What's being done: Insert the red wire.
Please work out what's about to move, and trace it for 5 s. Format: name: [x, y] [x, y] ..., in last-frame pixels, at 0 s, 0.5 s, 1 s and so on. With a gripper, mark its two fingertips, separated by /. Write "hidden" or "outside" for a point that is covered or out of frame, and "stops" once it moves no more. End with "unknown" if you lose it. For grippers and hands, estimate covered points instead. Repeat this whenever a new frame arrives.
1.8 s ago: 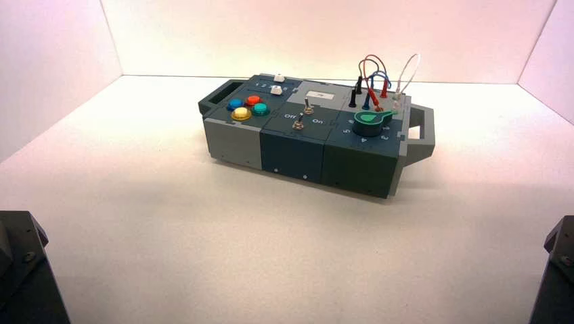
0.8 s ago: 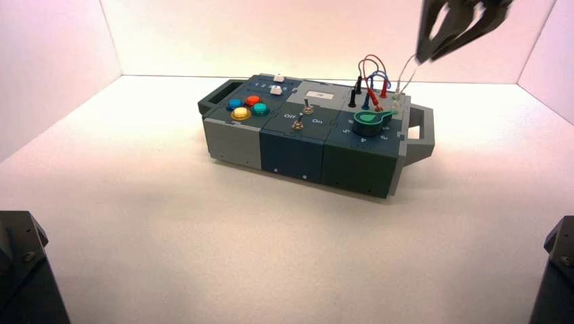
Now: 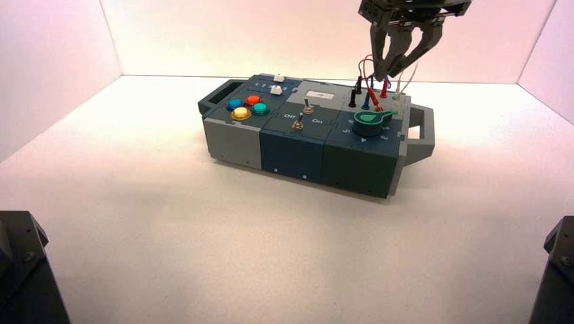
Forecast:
robot's right gripper: [372, 70]/[403, 64] [362, 81]/[401, 70] [358, 83]/[393, 73] [357, 83]/[389, 74] [357, 88]/[384, 79] [358, 88]/[380, 81] [359, 89]/[379, 82] [364, 91]/[377, 86] [368, 92]/[374, 89] [371, 90]/[371, 89] [374, 74]/[374, 74]

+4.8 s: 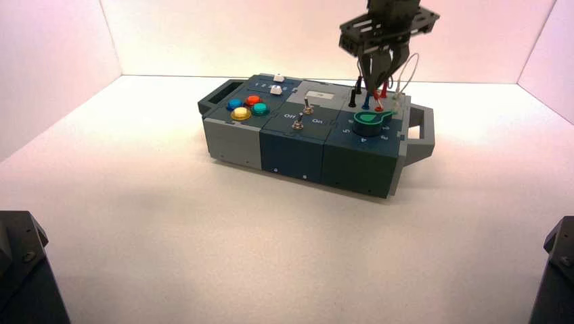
red wire plug: [376, 93] [378, 87] [378, 80] [380, 84] [378, 87] [383, 90] [382, 93] stops
robot's right gripper: [372, 83]/[372, 83] [377, 73]/[377, 73] [376, 65]/[376, 65] [381, 66]/[381, 66] [380, 71]/[380, 71] [383, 74]/[383, 74] [383, 74]/[383, 74] [381, 81]/[381, 81] stops

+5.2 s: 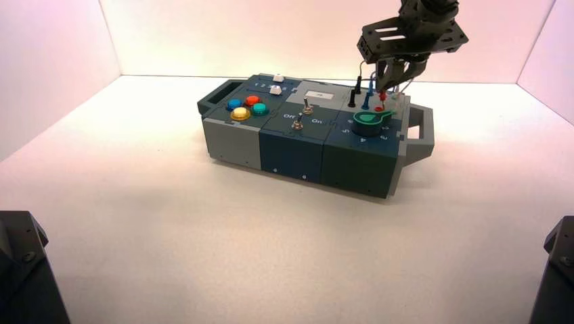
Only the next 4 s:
robot's right gripper: [383, 81]/[383, 81] [382, 78]/[382, 78] [381, 78]/[381, 78] [380, 79]/[380, 79] [376, 84]/[376, 84] [379, 86]/[379, 86] [382, 92]/[382, 92] [381, 96]/[381, 96] [380, 96]/[380, 96]

